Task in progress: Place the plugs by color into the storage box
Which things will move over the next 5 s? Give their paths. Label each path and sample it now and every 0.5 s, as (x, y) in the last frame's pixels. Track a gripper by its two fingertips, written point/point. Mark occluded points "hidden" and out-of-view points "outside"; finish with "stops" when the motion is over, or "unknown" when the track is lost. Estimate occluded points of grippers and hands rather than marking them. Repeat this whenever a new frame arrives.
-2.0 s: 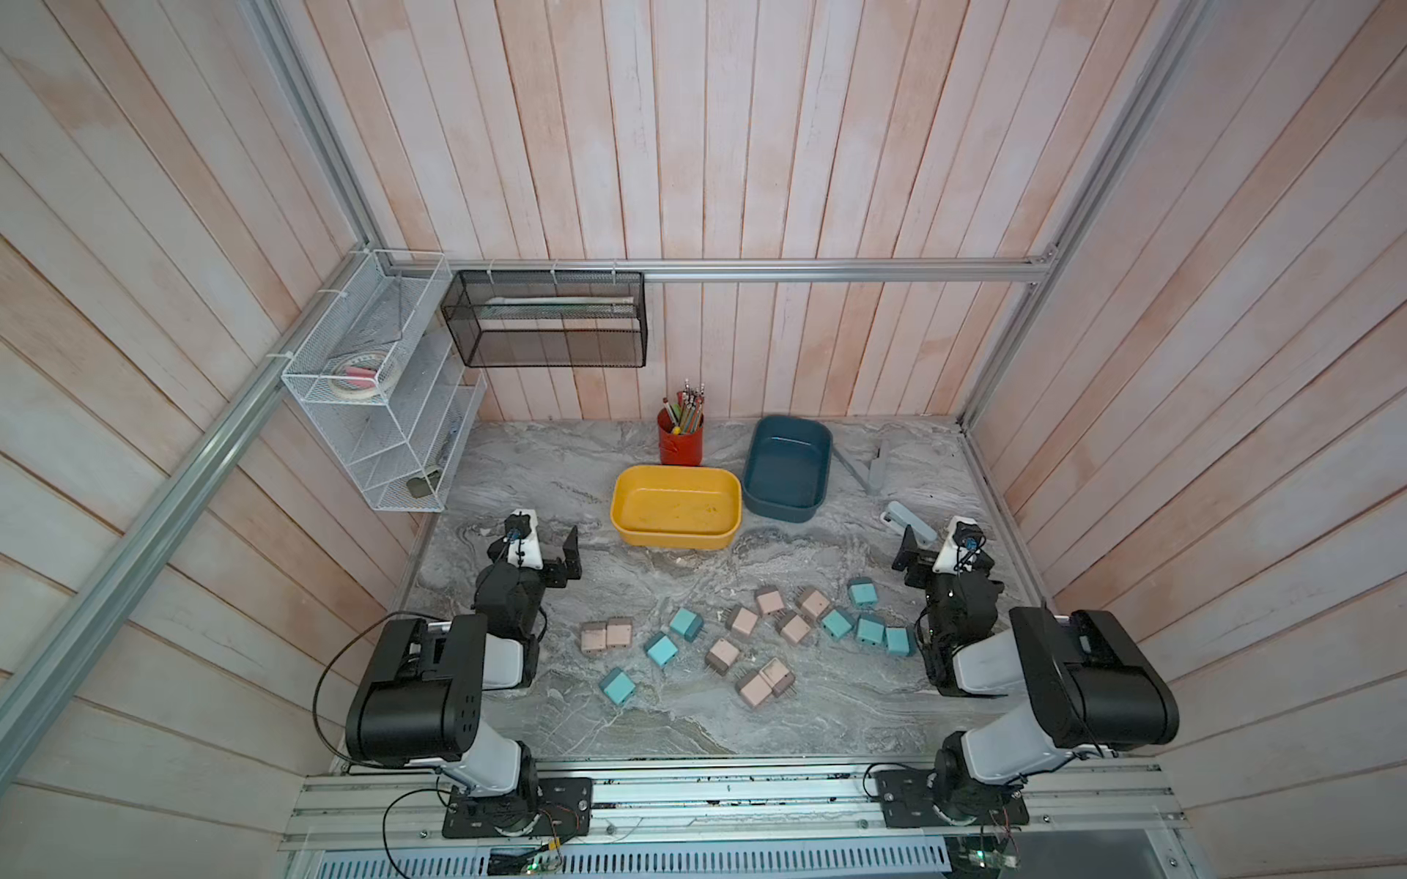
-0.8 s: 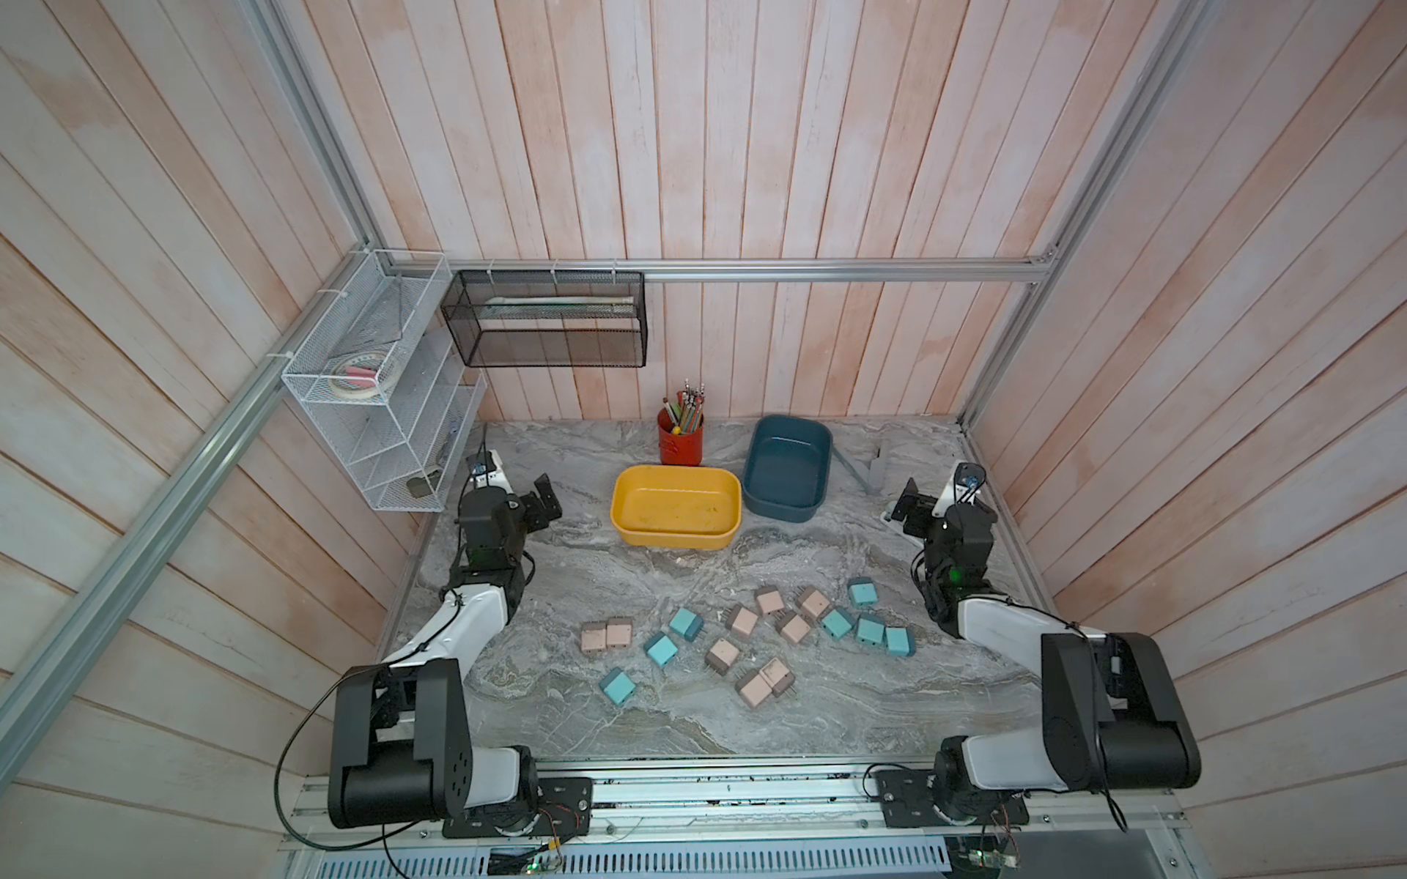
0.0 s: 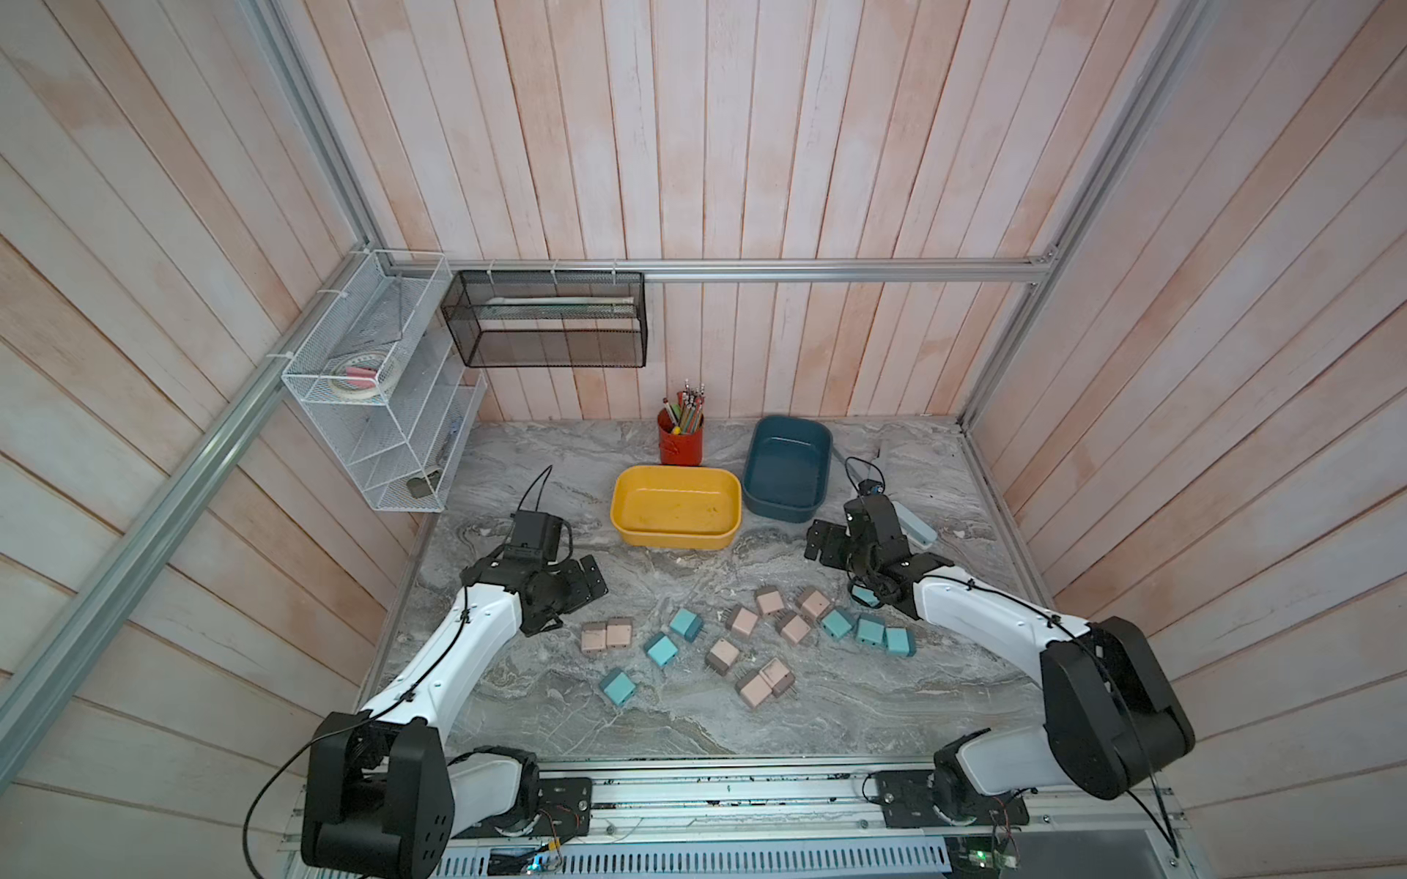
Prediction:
robot's left gripper: (551, 612)/(600, 584) (563, 648)/(609, 629) (570, 648)/(610, 633) (574, 643)/(609, 630) (553, 665)/(590, 654) (563, 653)/(598, 642) (577, 631)/(612, 615) (568, 629)/(607, 622) (577, 631)/(603, 624) stops
robot's right gripper: (810, 531)/(858, 543) (799, 537)/(846, 550) (795, 539)/(841, 551) (791, 540)/(838, 551) (789, 541)/(835, 552) (787, 543)/(833, 553) (785, 544)/(830, 553) (780, 548)/(826, 556) (782, 536)/(827, 546) (820, 450)/(847, 465) (803, 488)/(813, 493)

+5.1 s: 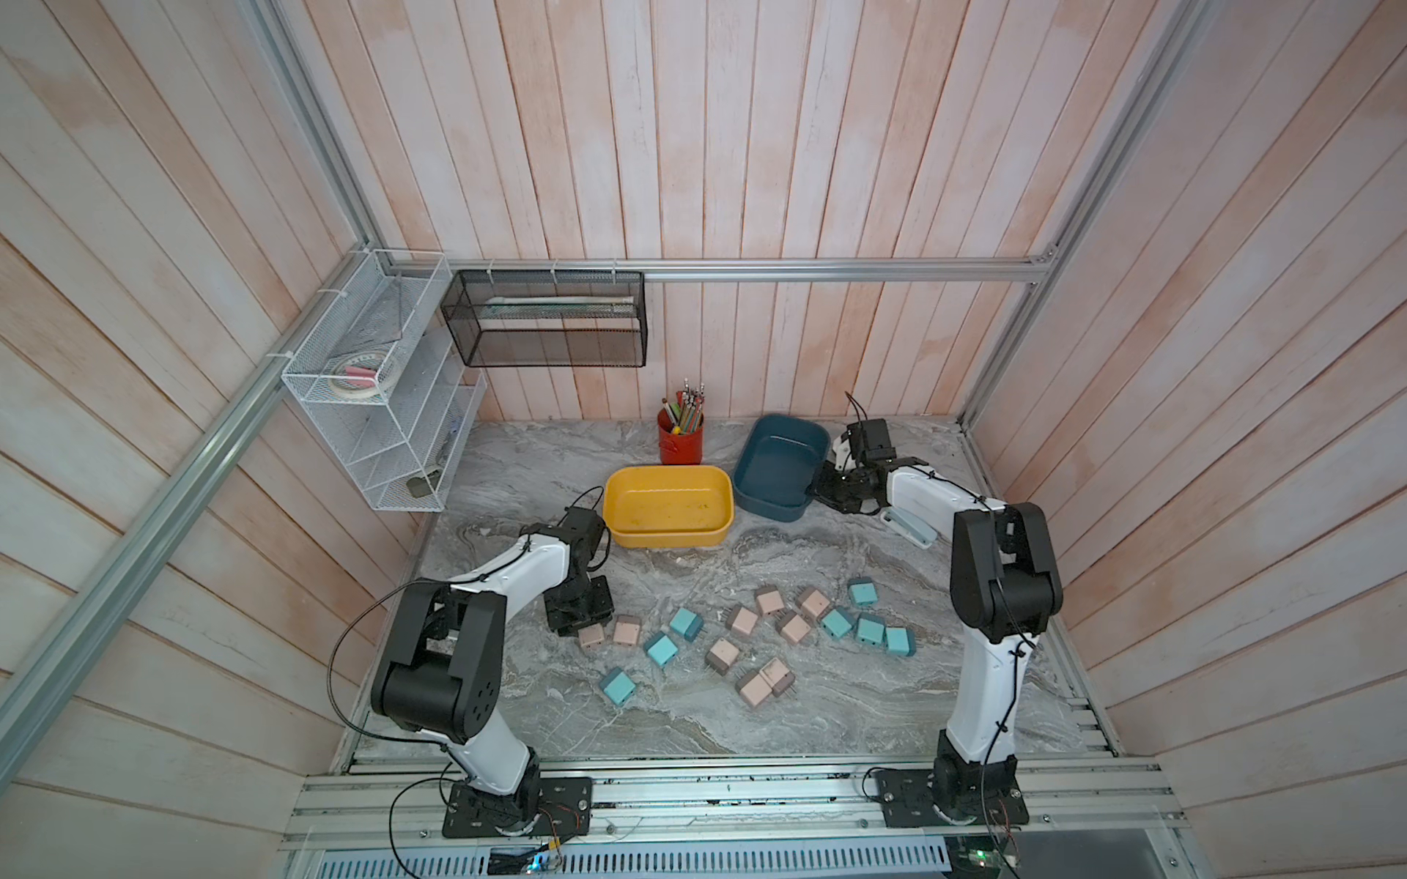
yellow storage box: (668, 508) (658, 511) (648, 511) (636, 510) (611, 509) stops
dark teal storage box: (780, 466) (764, 502) (755, 523) (744, 530) (723, 532) stops
pink plug: (591, 633) (591, 631) (592, 615) (600, 586) (641, 553) (710, 538) (722, 549) stops
robot's left gripper: (580, 633)/(603, 625) (580, 629)/(604, 621) (579, 617)/(603, 609) (584, 588)/(608, 580) (632, 544)/(654, 536) (703, 532)/(725, 527) (710, 542)/(739, 537) (679, 499)/(725, 491) (598, 620)/(651, 616) (615, 634)/(650, 630) (619, 631)/(642, 629)
robot's right gripper: (805, 491)/(811, 495) (803, 536)/(806, 537) (805, 555)/(809, 556) (774, 553)/(778, 554) (748, 542)/(778, 547) (777, 533)/(807, 542) (778, 539)/(808, 548) (777, 535)/(806, 544) (773, 534)/(801, 544) stops

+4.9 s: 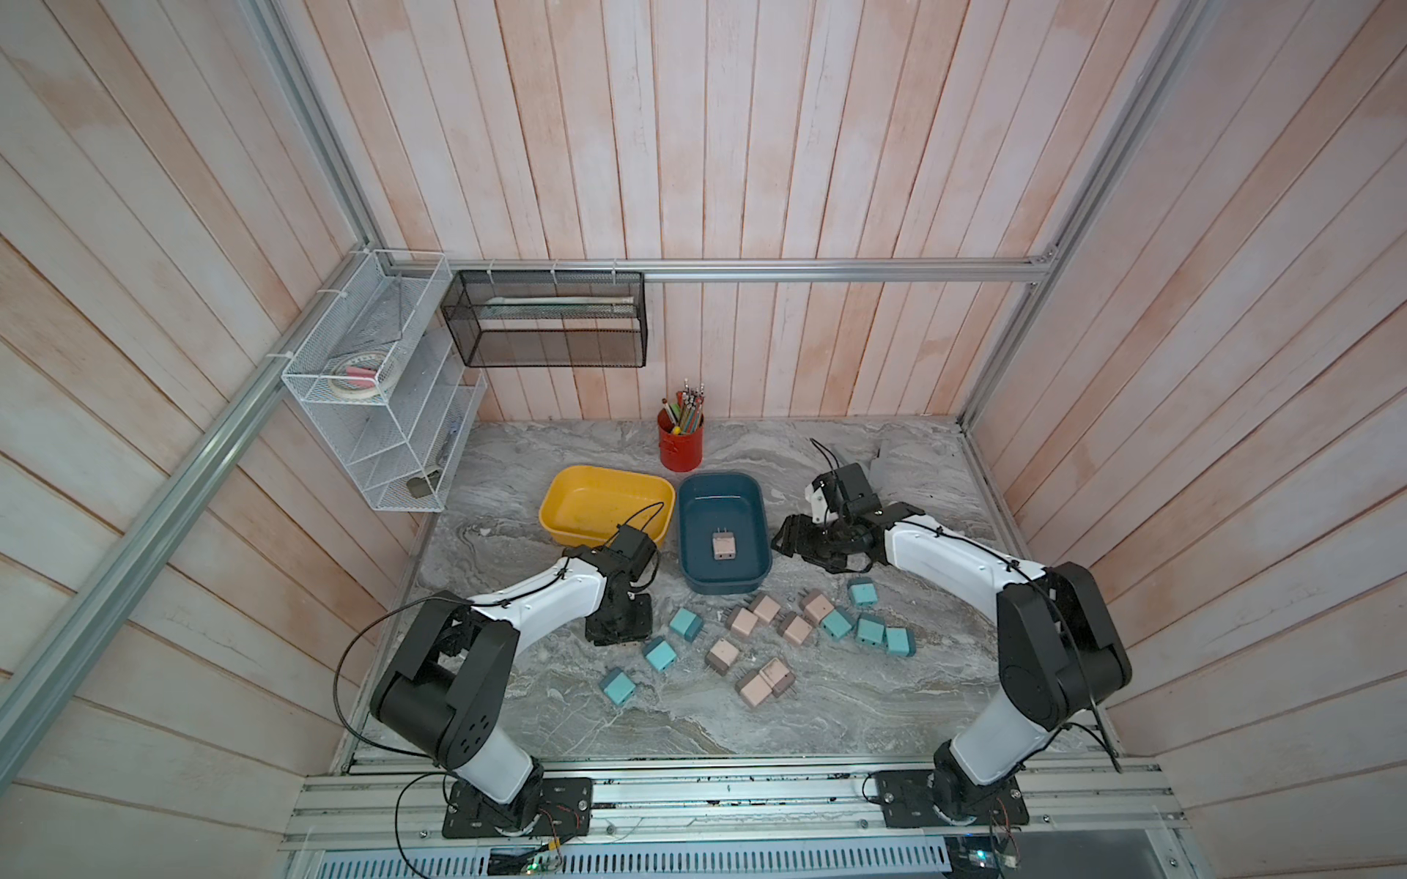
pink plug: hidden hidden (703, 514) (695, 546) stops
pink plug: (816, 604) (816, 604) (816, 604) (816, 604) (816, 604) (816, 604) hidden hidden hidden hidden (723, 515)
robot's left gripper: (619, 638)/(643, 636) (643, 551)/(666, 549) (692, 505)/(714, 503) (682, 549)/(705, 548) (684, 555)/(715, 553) (674, 499)/(712, 492) (626, 570)/(664, 560) (611, 573)/(648, 560) (602, 575)/(639, 561) (598, 587)/(636, 573) (598, 587)/(636, 573)
robot's right gripper: (772, 544)/(801, 554) (773, 544)/(802, 554) (773, 544)/(802, 554) (774, 547)/(803, 556) (789, 565)/(819, 572) (796, 600)/(828, 601) (803, 603)/(823, 601) (757, 497)/(777, 495) (721, 493)/(739, 490) (709, 513)/(726, 508) (702, 516)/(727, 508)

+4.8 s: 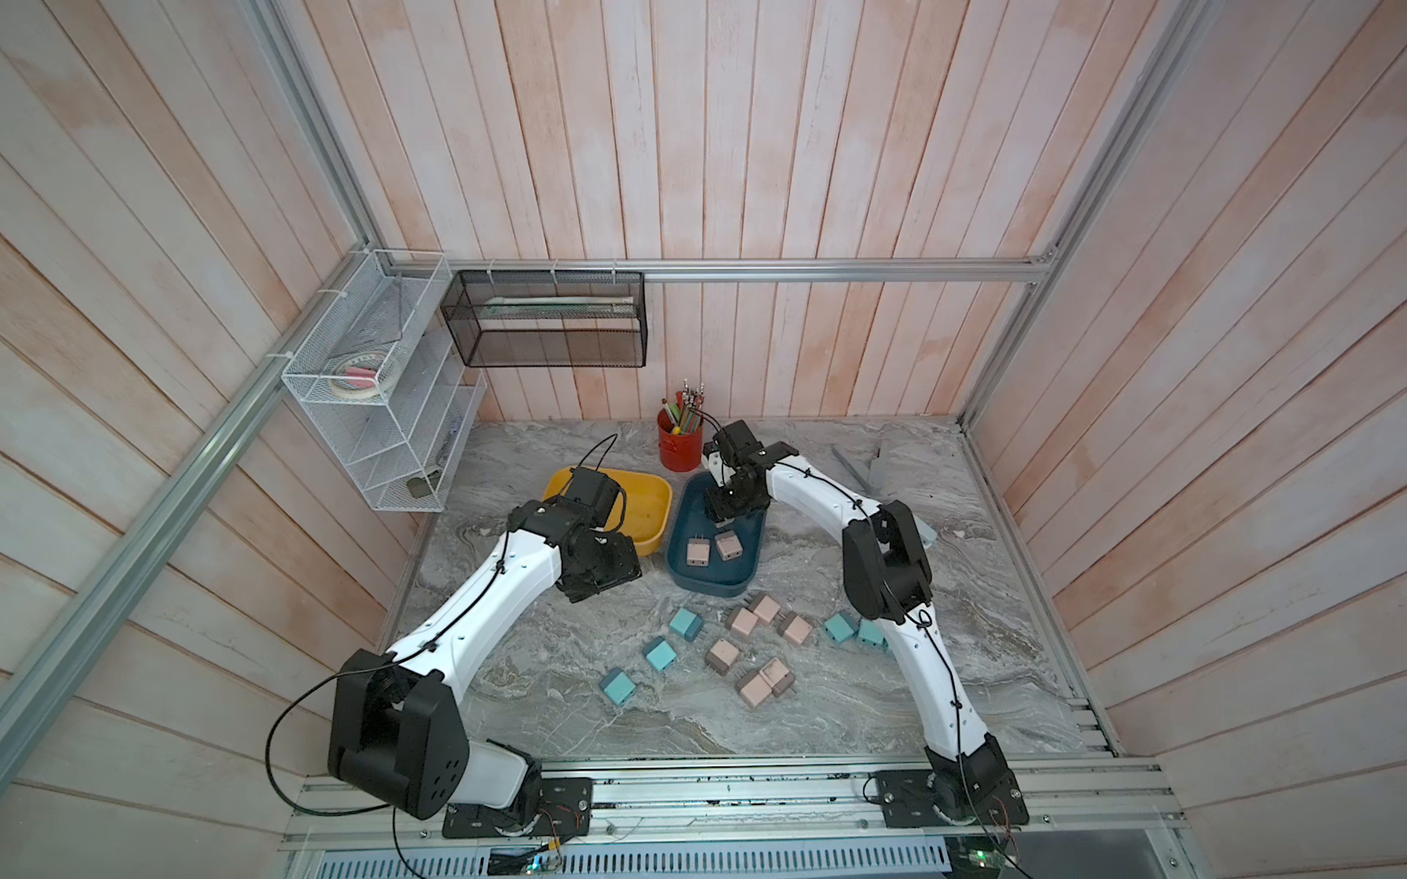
robot's left gripper: (598, 587)/(636, 573) (599, 583)/(639, 567) (612, 573)/(654, 552) (619, 579)/(660, 557) (616, 594)/(657, 571) stops
robot's right gripper: (705, 515)/(725, 509) (701, 497)/(732, 487) (750, 539)/(787, 529) (778, 626)/(813, 618) (775, 624)/(808, 613) (773, 623)/(803, 611) (772, 624)/(798, 613) (777, 632)/(811, 624) (781, 627)/(804, 621) (778, 596)/(800, 590) (737, 511)/(757, 506)

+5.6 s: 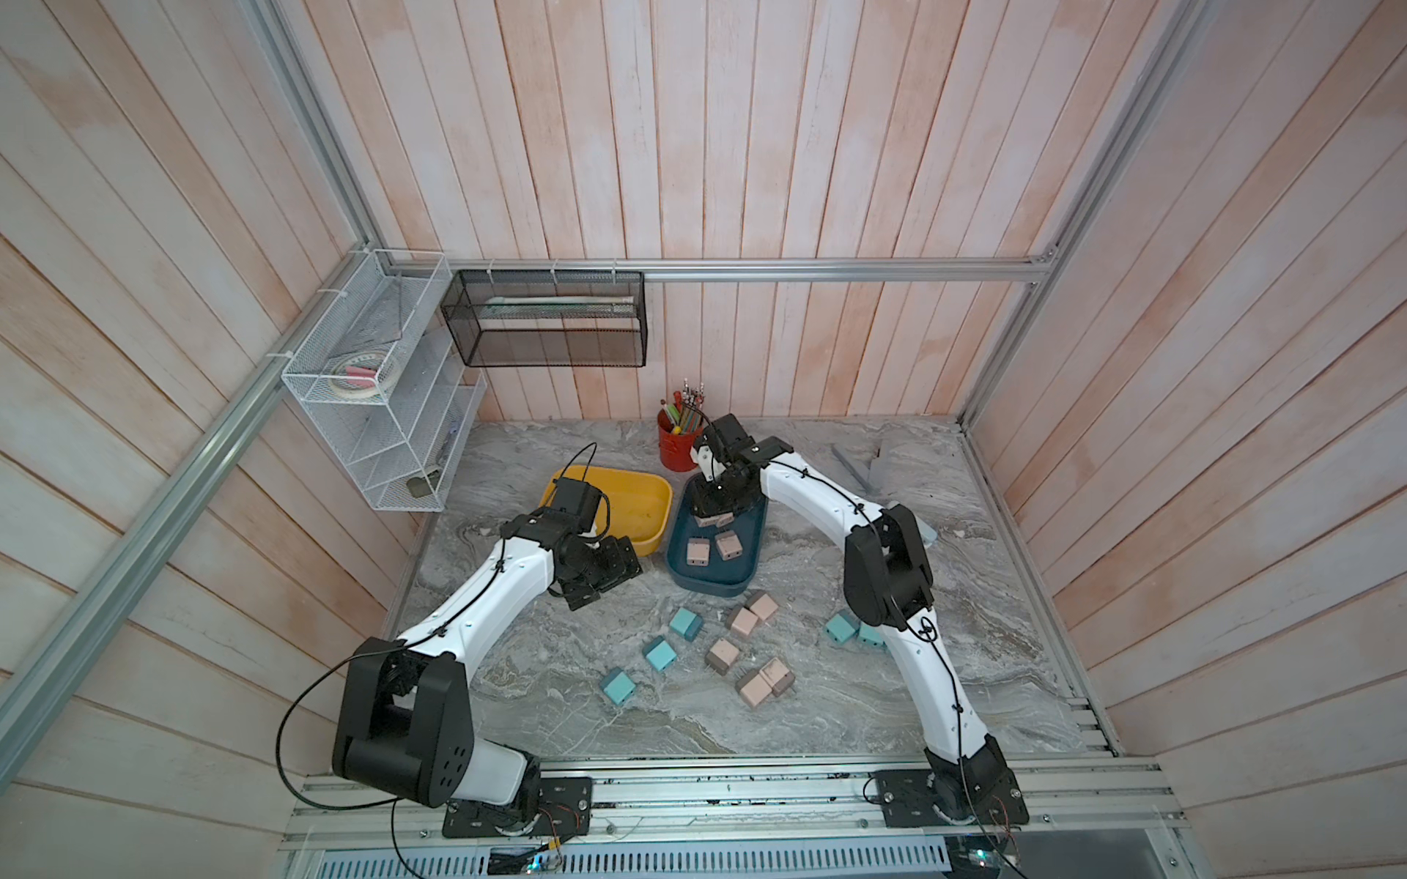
pink plug: (761, 604) (761, 604) (761, 604) (761, 604) hidden hidden hidden hidden hidden hidden (721, 563)
robot's right gripper: (690, 511)/(709, 507) (692, 517)/(710, 513) (689, 515)/(720, 509) (754, 580)/(787, 573) (755, 607)/(787, 601) (763, 591)/(783, 587) (762, 554)/(783, 549) (712, 551)/(731, 545) (703, 557)/(721, 550) (699, 566)/(723, 557) (721, 552)/(755, 539)

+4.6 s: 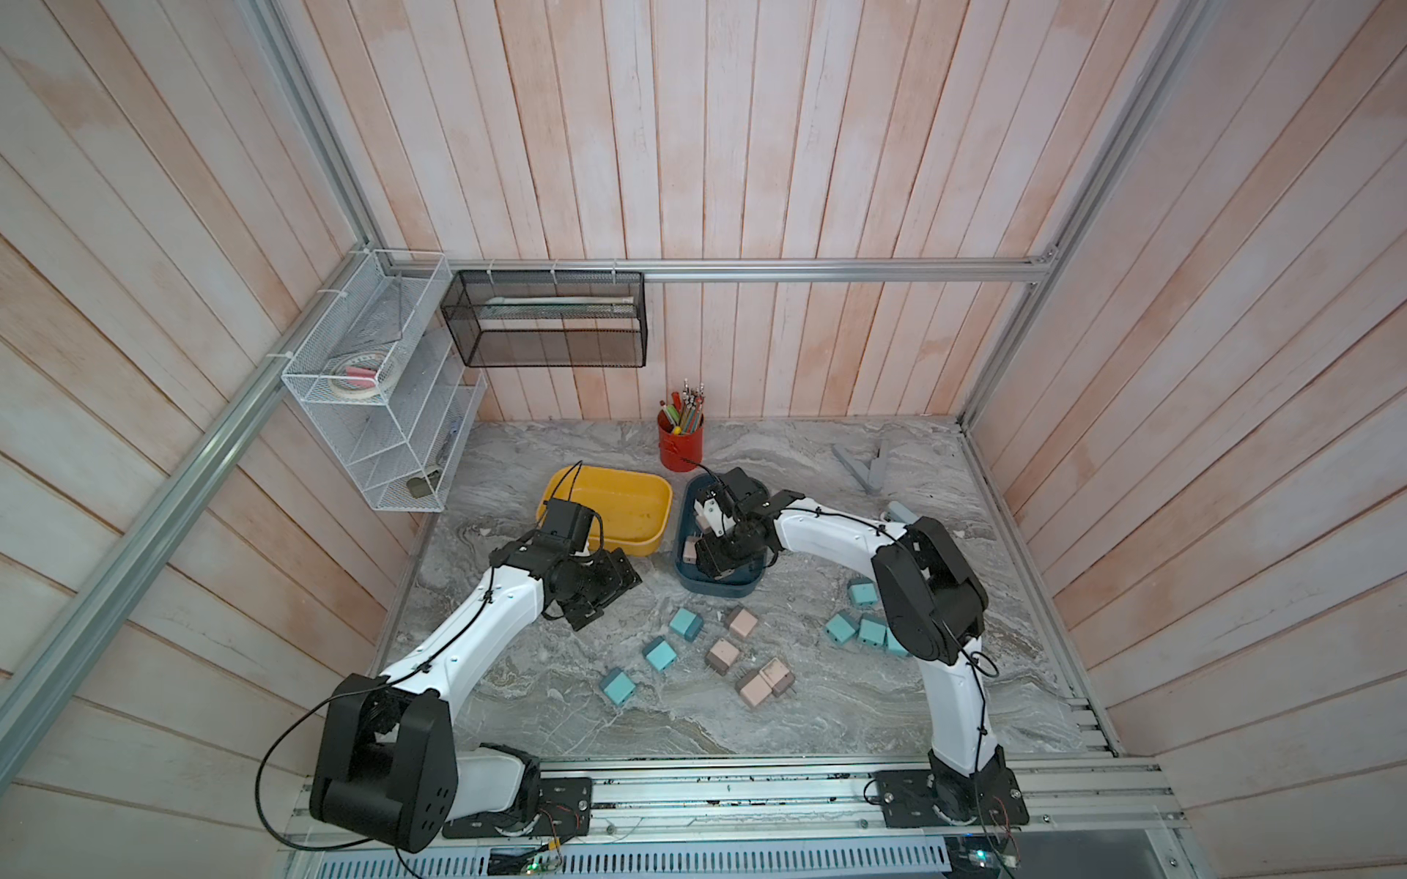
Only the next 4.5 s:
pink plug: (741, 622) (741, 622) hidden hidden hidden hidden (778, 620) stops
robot's right gripper: (698, 567)/(725, 555) (734, 575)/(767, 562) (733, 616)/(765, 603) (724, 616)/(752, 603) (749, 623)/(776, 613) (762, 630)/(798, 619) (765, 632)/(791, 625) (763, 565)/(789, 559) (767, 600)/(803, 596) (758, 595)/(795, 613)

